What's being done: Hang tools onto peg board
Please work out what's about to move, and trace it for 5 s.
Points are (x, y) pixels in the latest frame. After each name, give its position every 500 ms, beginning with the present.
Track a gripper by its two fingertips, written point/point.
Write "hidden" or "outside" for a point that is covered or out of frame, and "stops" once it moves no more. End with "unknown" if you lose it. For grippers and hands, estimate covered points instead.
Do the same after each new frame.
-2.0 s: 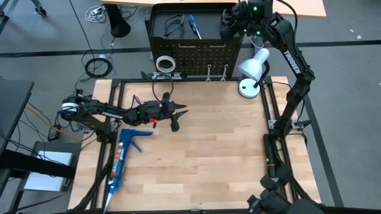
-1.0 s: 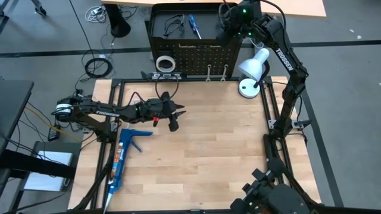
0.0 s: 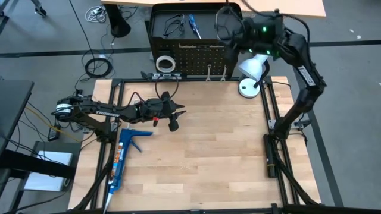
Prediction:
black-framed safety glasses: (223, 22) (219, 62) (216, 91) (214, 114) hidden hidden hidden (224, 128) stops
robot's right gripper: (218, 43)/(219, 41) (218, 84)/(219, 83) (216, 121)/(217, 120) (217, 131)/(217, 130) (220, 134)/(220, 133) (221, 133)/(222, 132) (221, 133)/(225, 128) (215, 123)/(219, 117) (209, 104)/(214, 98) (207, 87)/(212, 80) (206, 68)/(210, 62)

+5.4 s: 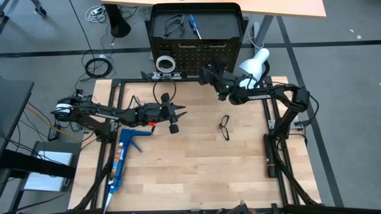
robot's right gripper: (203, 61)/(210, 54) (198, 55)/(207, 46) (200, 54)/(209, 45) (199, 55)/(208, 46) (199, 55)/(209, 47) (197, 58)/(206, 49) (196, 59)/(205, 50) (199, 55)/(209, 48) (199, 53)/(209, 46) (198, 54)/(208, 47) (196, 55)/(206, 48)

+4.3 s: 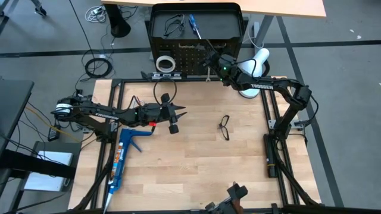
robot's left gripper: (186, 108)/(187, 112) (186, 108)/(187, 112) (186, 108)/(187, 112) (185, 108)/(187, 112) (185, 108)/(186, 112) (185, 105)/(186, 109) (183, 106)/(184, 110) (172, 99)/(175, 103) (167, 90)/(170, 93) (166, 84)/(170, 86) (162, 79)/(166, 81)
robot's right gripper: (199, 53)/(209, 46) (197, 55)/(206, 48) (195, 56)/(204, 48) (193, 60)/(199, 54) (194, 82)/(199, 75) (202, 104)/(207, 98) (199, 114)/(202, 108) (198, 119)/(201, 113) (196, 120)/(198, 113) (199, 118)/(202, 110) (202, 120)/(204, 112)

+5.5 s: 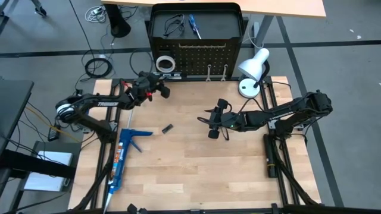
black and silver spirit level: (167, 76) (167, 76) (167, 76) (167, 76) (167, 76) (167, 76) (167, 76) (166, 75) (167, 75) (172, 79) (184, 92)
robot's left gripper: (163, 75)/(167, 78) (163, 77)/(167, 81) (151, 81)/(154, 85) (153, 81)/(155, 85) (153, 79)/(154, 83) (153, 76)/(154, 80) (153, 73)/(154, 77) (154, 76)/(155, 77) (154, 74)/(154, 75) (157, 78)/(157, 79) (168, 88)/(168, 89)

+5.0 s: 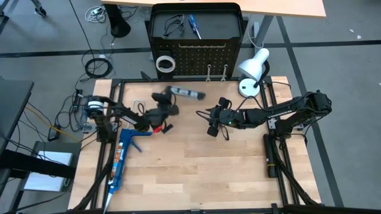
black and silver spirit level: (185, 93) (197, 114) (196, 113) (195, 116) (196, 119) (200, 119) stops
robot's left gripper: (170, 90)/(171, 91) (187, 110)/(187, 111) (184, 108)/(184, 109) (182, 108)/(182, 109) (183, 110)/(183, 113) (174, 104)/(177, 109) (161, 91)/(167, 96) (159, 79)/(164, 81) (157, 73)/(161, 74) (158, 73)/(161, 73) (160, 67)/(164, 68)
robot's right gripper: (203, 117)/(206, 110) (205, 120)/(208, 113) (212, 120)/(215, 113) (225, 125)/(229, 119) (224, 126)/(228, 120) (223, 126)/(226, 120) (213, 121)/(217, 114) (211, 121)/(214, 114) (211, 117)/(213, 110) stops

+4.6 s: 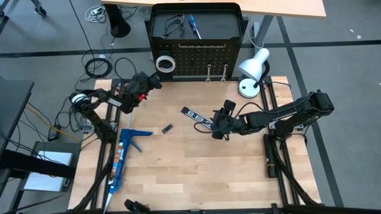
robot's left gripper: (157, 73)/(161, 73) (160, 67)/(164, 68) (158, 67)/(163, 67) (158, 69)/(163, 70) (156, 67)/(161, 68) (158, 64)/(160, 65) (159, 65)/(159, 65) (157, 65)/(158, 65) (157, 67)/(158, 67) (157, 67)/(157, 67) (157, 70)/(158, 70)

